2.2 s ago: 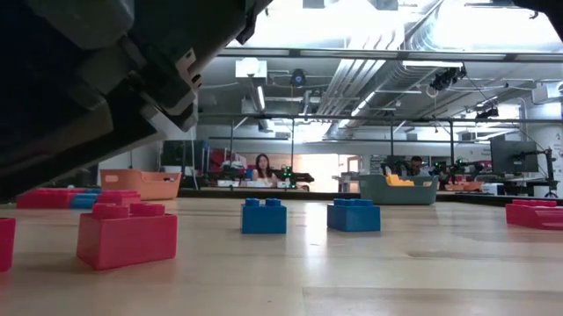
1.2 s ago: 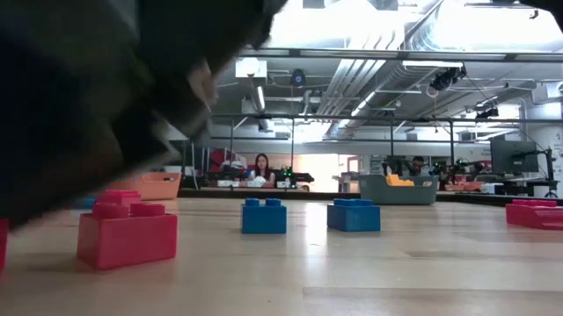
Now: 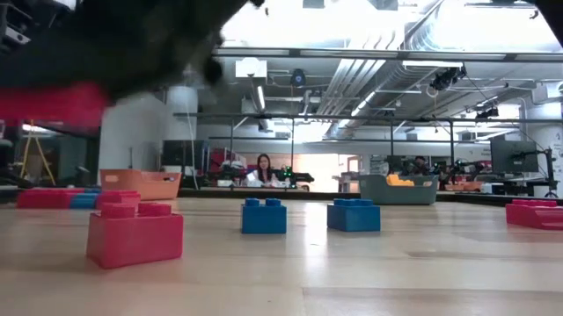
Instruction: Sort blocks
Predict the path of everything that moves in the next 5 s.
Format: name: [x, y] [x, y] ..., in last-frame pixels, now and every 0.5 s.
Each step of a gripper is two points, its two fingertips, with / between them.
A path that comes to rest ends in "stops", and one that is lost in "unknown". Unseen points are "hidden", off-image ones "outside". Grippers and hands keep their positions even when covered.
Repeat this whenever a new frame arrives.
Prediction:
red block: [48, 104] [118, 111] [175, 117] [163, 123] [158, 150] hidden hidden hidden hidden hidden hidden
robot's left gripper: [130, 69]/[130, 69] [130, 69]/[130, 69] [130, 69]/[130, 69] [130, 69]/[130, 69] [130, 72]/[130, 72] [130, 73]/[130, 73] [130, 73]/[130, 73] [130, 73]/[130, 73] [134, 17]/[134, 17] [170, 43]/[170, 43] [104, 163]/[109, 162]
robot's right gripper: [71, 102]/[72, 102] [221, 87]/[221, 87] [183, 118]/[183, 118] [166, 126]/[166, 126] [162, 150]/[162, 150] [149, 135]/[159, 151] [163, 91]/[172, 114] [280, 59]/[295, 69] [461, 41]/[491, 56] [519, 118]/[543, 122] [505, 164]/[524, 170]

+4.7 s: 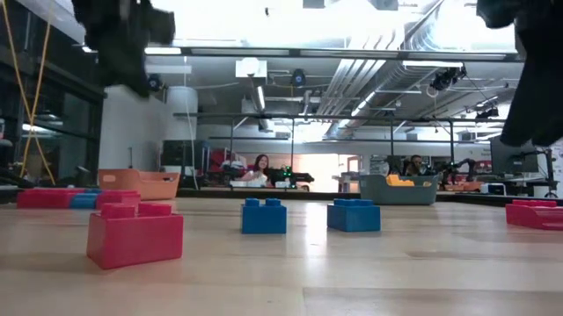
red block: [118, 201] [118, 201] [123, 201] [150, 201] [168, 201] [168, 201] [168, 201] [164, 190] [145, 133] [143, 155] hidden
robot's left gripper: [144, 107]/[144, 107] [110, 176]/[123, 175] [122, 178]/[127, 178] [123, 189]/[123, 189] [163, 160]/[163, 160] [168, 179]/[178, 179] [159, 194]/[181, 197] [155, 206]/[162, 208] [141, 134]/[148, 135] [136, 162]/[144, 164] [125, 153]/[145, 155]
robot's right gripper: [515, 142]/[537, 149] [491, 167]/[509, 172] [479, 168]/[495, 171] [477, 166]/[494, 172] [461, 163]/[482, 171] [467, 164]/[488, 175] [470, 167]/[490, 178] [472, 168]/[491, 178] [453, 158]/[486, 181] [391, 156]/[431, 178] [383, 157]/[419, 176]

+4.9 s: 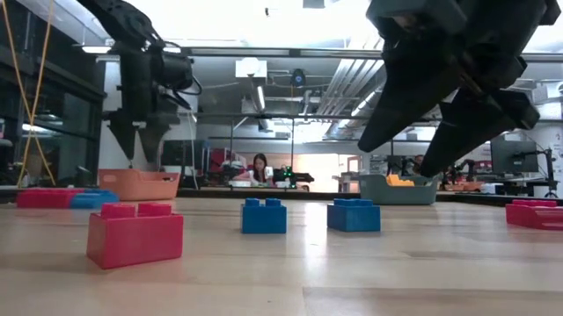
blue rounded block: [94, 199] [94, 199] [111, 200] [127, 200] [136, 200] [144, 201] [156, 201] [186, 201] [201, 201] stops
red block: [64, 198] [64, 198] [81, 199] [97, 199] [107, 200] [116, 200] [121, 196] [102, 185] [85, 192] [93, 195] [107, 197]
robot's left gripper: [130, 156]/[148, 160] [76, 162]/[94, 163] [68, 176]/[68, 176] [98, 192]/[98, 192] [155, 142]/[155, 142] [126, 163]/[139, 161] [109, 192]/[143, 191] [100, 179]/[133, 180] [91, 144]/[116, 150] [81, 189]/[108, 194] [91, 193]/[118, 196]
robot's right gripper: [383, 157]/[419, 177] [384, 157]/[415, 175] [370, 148]/[401, 167] [367, 146]/[398, 164] [366, 145]/[398, 164] [364, 144]/[395, 163] [367, 159]/[390, 172] [367, 160]/[390, 173] [359, 159]/[385, 173] [344, 155]/[373, 171] [345, 156]/[375, 173]

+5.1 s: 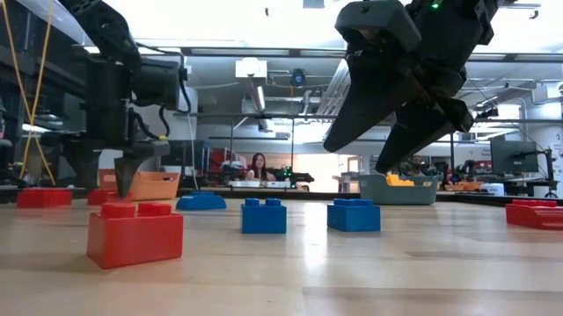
red block: [109, 197] [108, 197] [108, 197] [116, 191] [144, 165] [139, 148] hidden hidden hidden hidden hidden
red block: [45, 197] [45, 197] [45, 197] [45, 197] [45, 197] [45, 197] [45, 197] [45, 197] [53, 197] [67, 197] [81, 197]
robot's left gripper: [93, 192]/[120, 196] [96, 203]/[124, 207] [95, 204]/[123, 209] [98, 204]/[122, 209] [156, 151]/[165, 151] [136, 152]/[144, 155] [153, 141]/[175, 141] [101, 121]/[125, 128] [48, 171]/[89, 174] [29, 188]/[72, 198] [66, 204]/[111, 204]
robot's right gripper: [344, 155]/[375, 172] [336, 151]/[371, 170] [336, 150]/[371, 170] [335, 150]/[372, 170] [327, 146]/[365, 167] [301, 135]/[339, 161] [302, 135]/[340, 162] [328, 137]/[364, 166] stops

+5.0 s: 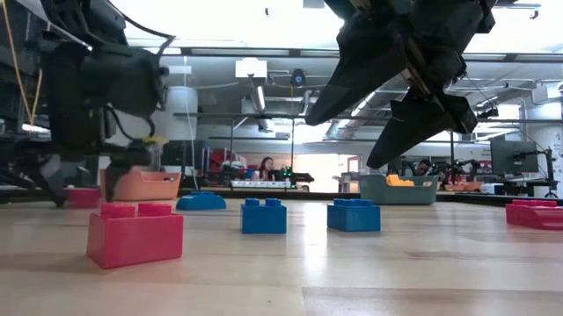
red block: [81, 197] [88, 198] [96, 198] [116, 185] [155, 153] [163, 152] [150, 173] [148, 177] stops
red sloped block: [537, 215] [537, 215] [537, 215] [537, 215] [537, 215] [537, 215] [537, 215] [537, 215] [537, 215] [537, 215] [505, 192]
robot's left gripper: [66, 204]/[111, 204] [82, 204]/[126, 199] [87, 203]/[128, 195] [99, 203]/[136, 203] [136, 200]/[149, 199] [140, 136]/[149, 137] [140, 151]/[162, 150] [187, 92]/[199, 62] [207, 57]/[216, 19] stops
robot's right gripper: [329, 138]/[366, 167] [327, 137]/[364, 166] [327, 137]/[363, 166] [327, 137]/[363, 166] [326, 137]/[362, 166] [310, 133]/[349, 164] [297, 122]/[338, 157] [528, 20]/[561, 82] [522, 141]/outside [515, 225]/outside [539, 237]/[561, 239]

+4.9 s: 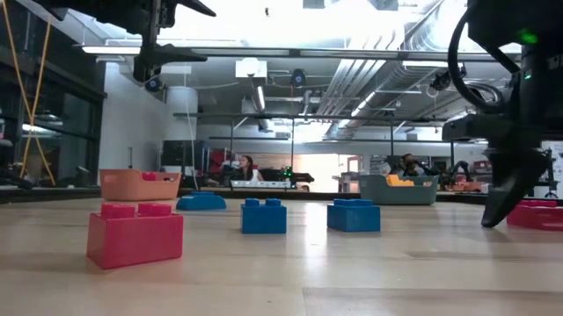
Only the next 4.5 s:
red sloped block: [537, 215] [378, 98] hidden hidden hidden hidden hidden hidden hidden hidden
robot's left gripper: [206, 57]/[214, 17] [221, 52]/[228, 16] outside outside outside outside outside outside outside outside
robot's right gripper: [533, 238]/outside [377, 109]/[378, 109] outside outside outside outside outside outside outside outside

